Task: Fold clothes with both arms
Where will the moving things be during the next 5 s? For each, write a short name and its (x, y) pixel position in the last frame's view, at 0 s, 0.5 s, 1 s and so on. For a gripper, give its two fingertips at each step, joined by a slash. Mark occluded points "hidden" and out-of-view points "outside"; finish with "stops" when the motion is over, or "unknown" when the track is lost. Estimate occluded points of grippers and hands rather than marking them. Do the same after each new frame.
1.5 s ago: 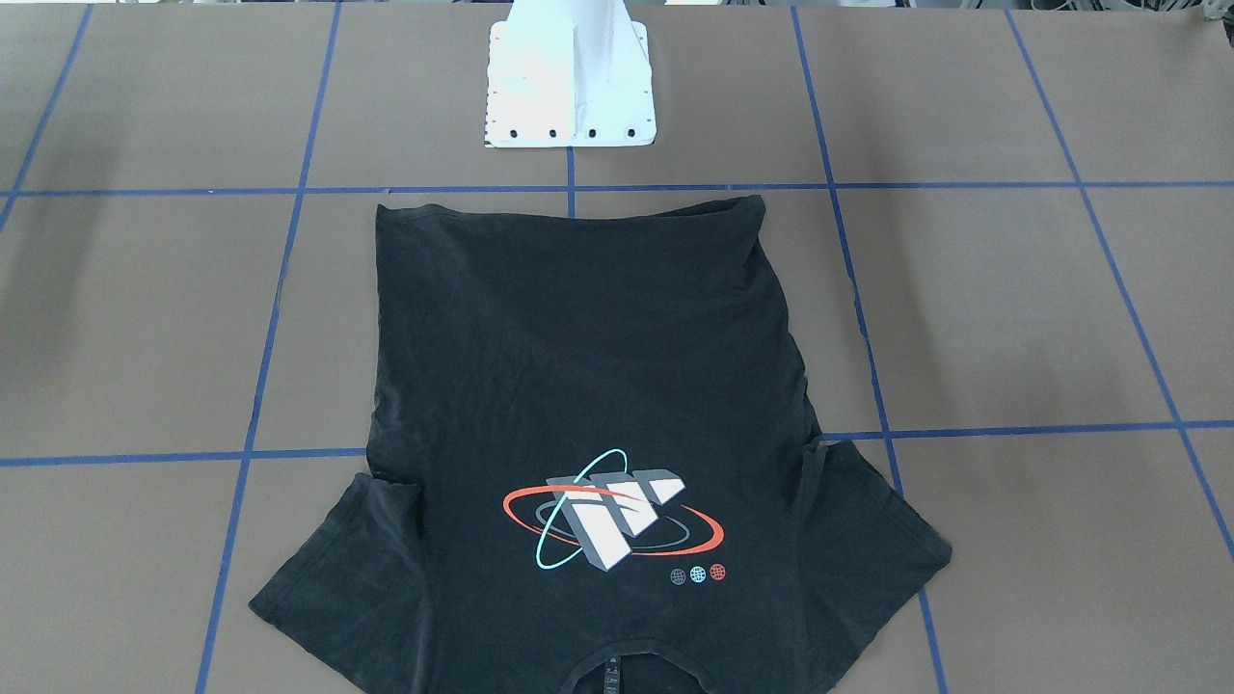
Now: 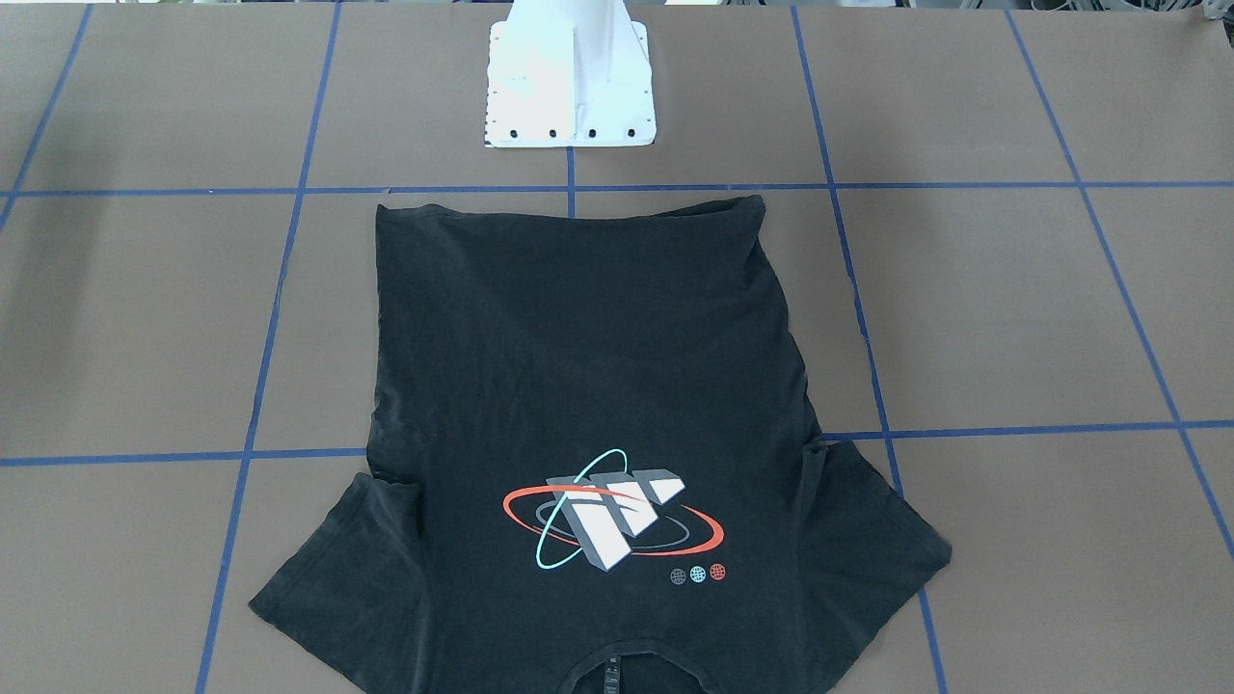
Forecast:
robot's left gripper: outside outside outside outside/(1160, 395) (1193, 484)/(1097, 441) (1183, 485)/(1088, 442) stops
robot's right gripper: outside outside outside outside (155, 545)/(62, 560) (264, 594)/(183, 601) (285, 592)/(215, 596) (286, 601)/(239, 605) (273, 607)/(256, 608) (264, 616)/(263, 617) (325, 620)/(324, 620)

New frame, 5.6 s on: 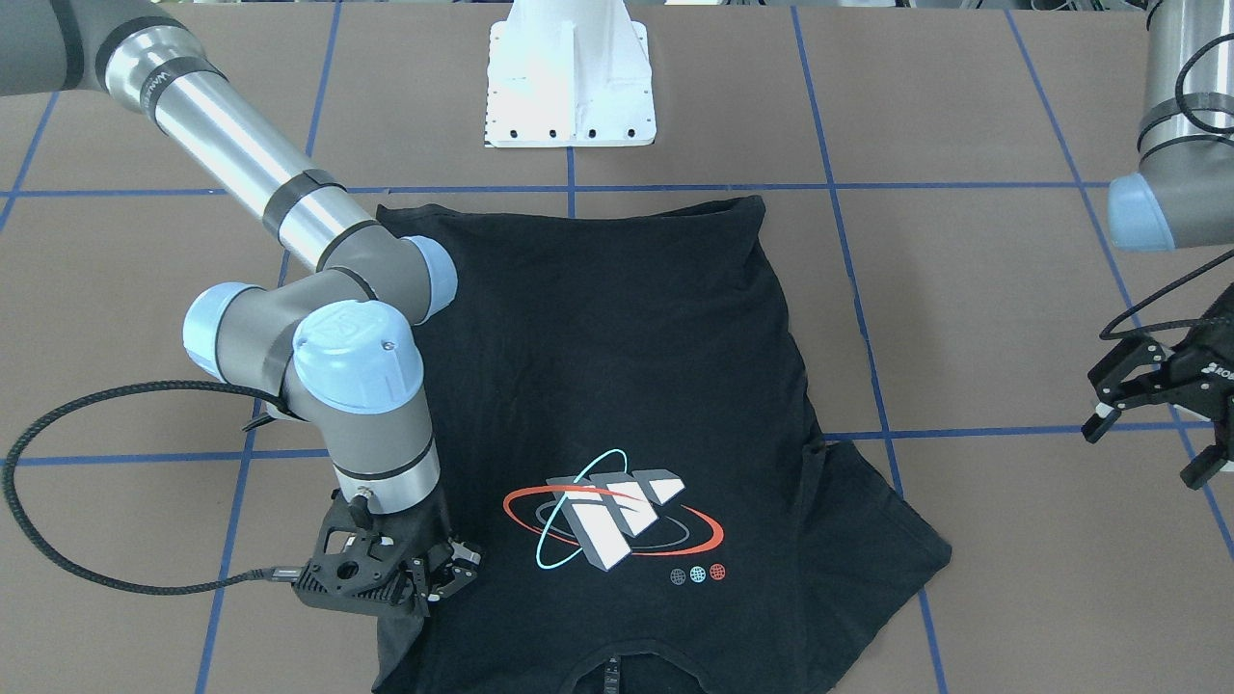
robot's left gripper: (1182, 482)/(1088, 440) (1181, 482)/(1088, 439) (1182, 482)/(1089, 440) (1182, 482)/(1088, 440) (1172, 485)/(1080, 442) (1134, 515)/(1044, 486) (1059, 551)/(976, 533) (1003, 562)/(927, 550) (958, 555)/(912, 550) (949, 557)/(915, 554) (929, 557)/(929, 557)
robot's right gripper: (428, 608)/(427, 608) (473, 606)/(472, 606) (491, 594)/(490, 594) (504, 598)/(490, 595) (529, 607)/(457, 593) (435, 621)/(344, 617) (226, 524)/(126, 537) (125, 467)/(25, 487) stops

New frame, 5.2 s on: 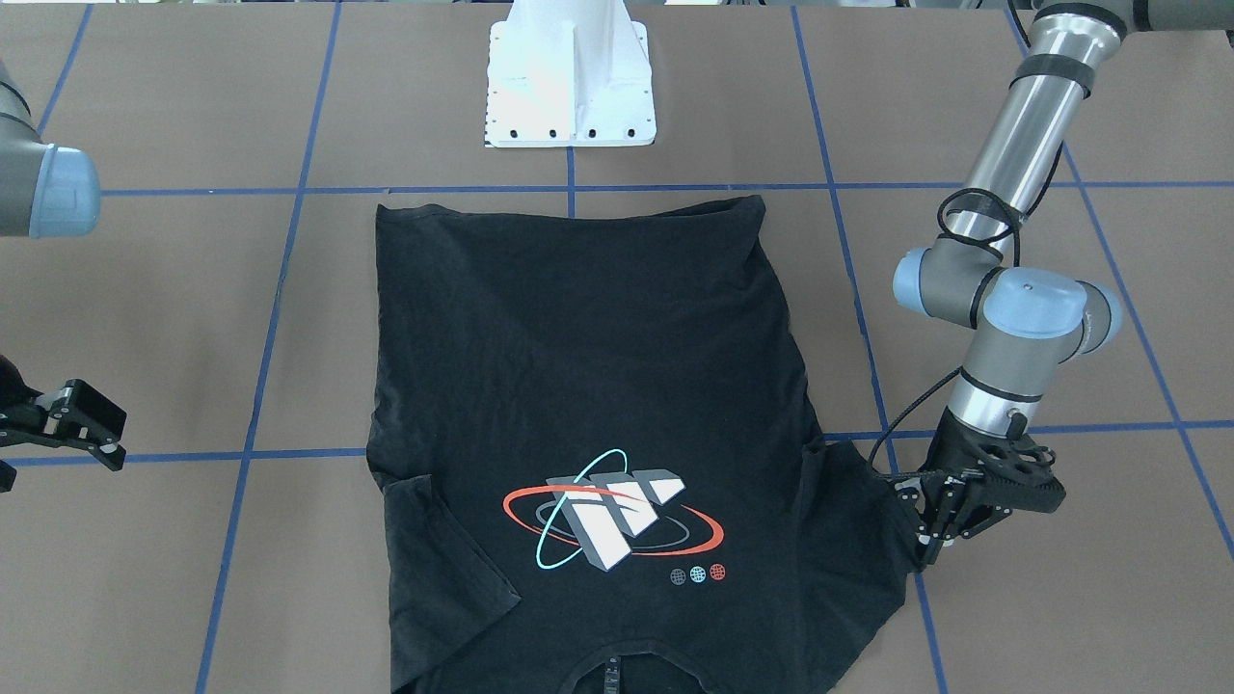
robot's left gripper: (923, 558)/(923, 558) (911, 553)/(910, 553) (827, 555)/(827, 555) (753, 564)/(753, 564) (755, 567)/(738, 566) (799, 531)/(725, 520) (811, 418)/(735, 392) (820, 316)/(756, 286) (790, 263)/(732, 241) (785, 223)/(731, 206) (777, 204)/(730, 192)
robot's right gripper: (118, 463)/(18, 483) (118, 463)/(17, 482) (117, 463)/(17, 481) (117, 463)/(17, 481) (118, 463)/(18, 481) (157, 441)/(61, 453) (254, 363)/(169, 368) (300, 264)/(224, 271) (327, 223)/(259, 228) (336, 208)/(270, 214) (346, 204)/(280, 211)

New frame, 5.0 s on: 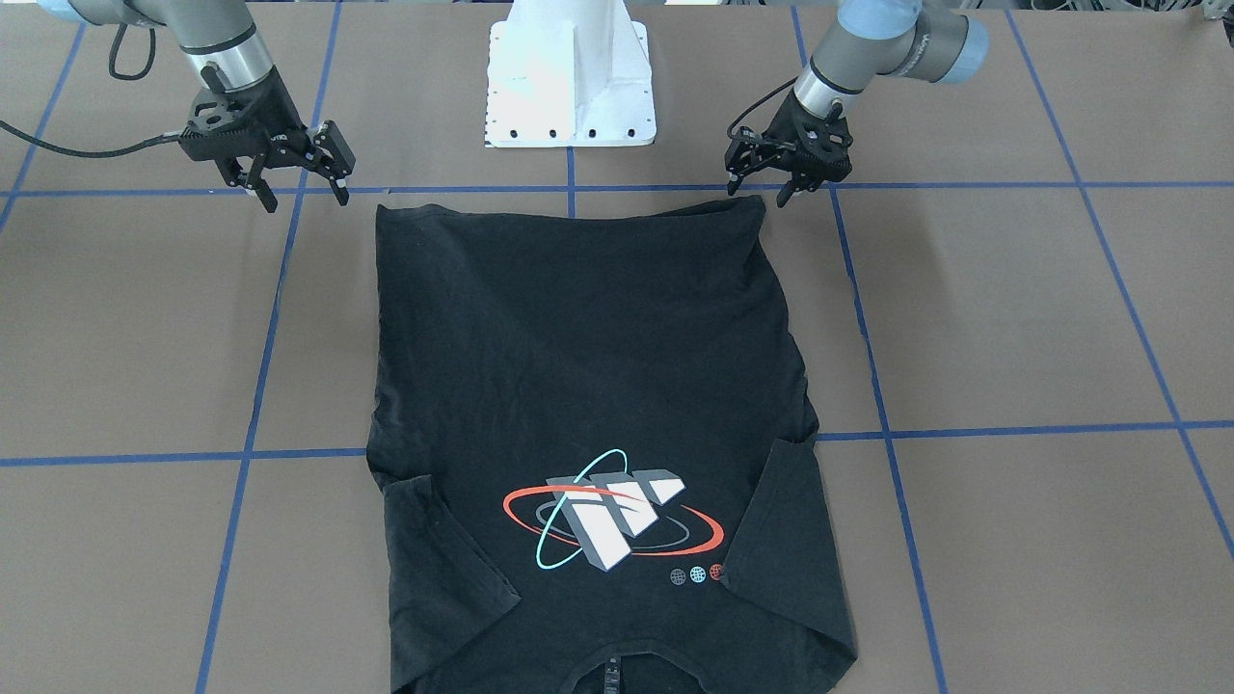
black printed T-shirt: (600, 472) (600, 472) (600, 472) (600, 472) (600, 472) (600, 472) (600, 472) (600, 472) (600, 472) (596, 459) (591, 441)
robot's left gripper: (779, 205)/(730, 192) (760, 201)/(737, 196) (754, 200)/(744, 198) (752, 200)/(752, 200) (752, 203)/(752, 203) (751, 206)/(751, 206) (754, 209)/(754, 209) (757, 210)/(757, 210) (757, 210)/(757, 210) (757, 210)/(757, 210) (751, 183)/(751, 183)
robot's right gripper: (345, 204)/(279, 211) (349, 203)/(284, 210) (351, 202)/(286, 209) (360, 201)/(296, 207) (399, 209)/(337, 215) (404, 221)/(349, 223) (392, 219)/(354, 220) (399, 209)/(367, 210) (391, 208)/(380, 208) (387, 206)/(386, 206) (369, 184)/(369, 184)

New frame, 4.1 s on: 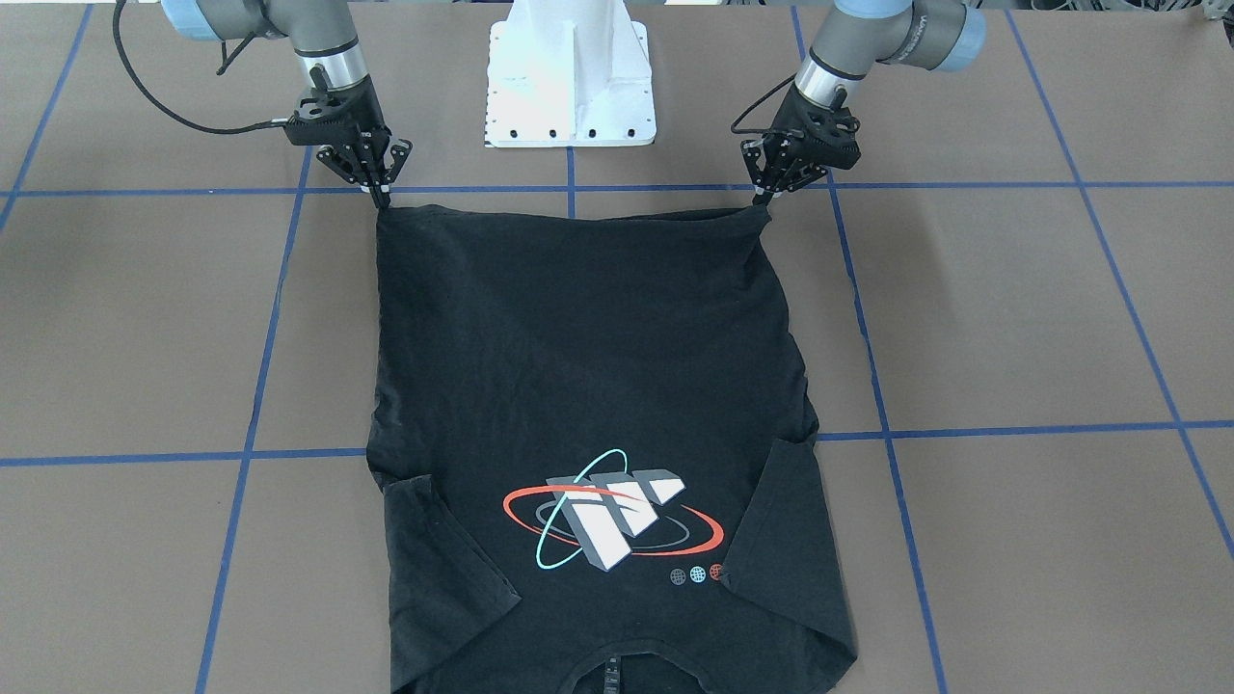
black printed T-shirt: (600, 472) (595, 454) (590, 437) (578, 396) (560, 335) (559, 358) (561, 393) (559, 415) (560, 425) (560, 432) (561, 440)
robot's left gripper: (757, 210)/(757, 210) (756, 208)/(756, 208) (750, 167)/(750, 167) (752, 109)/(752, 108) (742, 86)/(742, 86) (748, 143)/(748, 143) (781, 256)/(781, 256) (792, 334)/(792, 334) (791, 423)/(791, 422) (788, 498)/(787, 498) (803, 528)/(803, 528)
robot's right gripper: (388, 208)/(384, 208) (386, 201)/(386, 201) (362, 173)/(362, 173) (353, 84)/(353, 84) (354, 5)/(354, 5) (339, 54)/(338, 54) (320, 149)/(320, 149) (295, 244)/(295, 244) (279, 354)/(278, 354) (295, 484)/(295, 484) (290, 517)/(290, 517)

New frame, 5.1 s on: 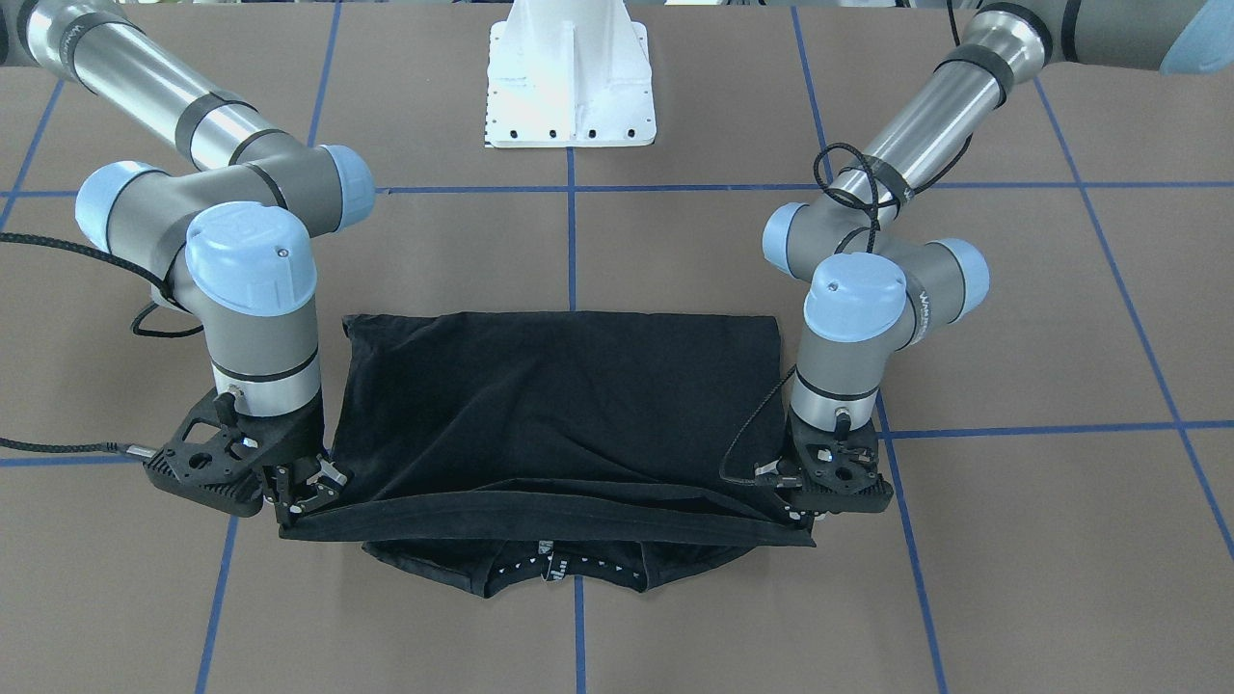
black printed T-shirt: (561, 441) (562, 443) (563, 445) (563, 445) (563, 445) (563, 445) (563, 445) (563, 445) (563, 445) (572, 446) (617, 452)
robot's left gripper: (802, 529)/(802, 529) (802, 536)/(790, 534) (823, 521)/(755, 502) (847, 432)/(775, 406) (809, 362)/(751, 339) (773, 337)/(727, 320) (787, 325)/(747, 311) (784, 323)/(747, 310) (777, 324)/(746, 313) (766, 323)/(748, 317) (766, 321)/(765, 320)
robot's right gripper: (291, 519)/(291, 519) (296, 537)/(286, 534) (316, 539)/(243, 530) (323, 529)/(232, 521) (325, 524)/(234, 517) (323, 523)/(232, 516) (316, 515)/(225, 508) stops

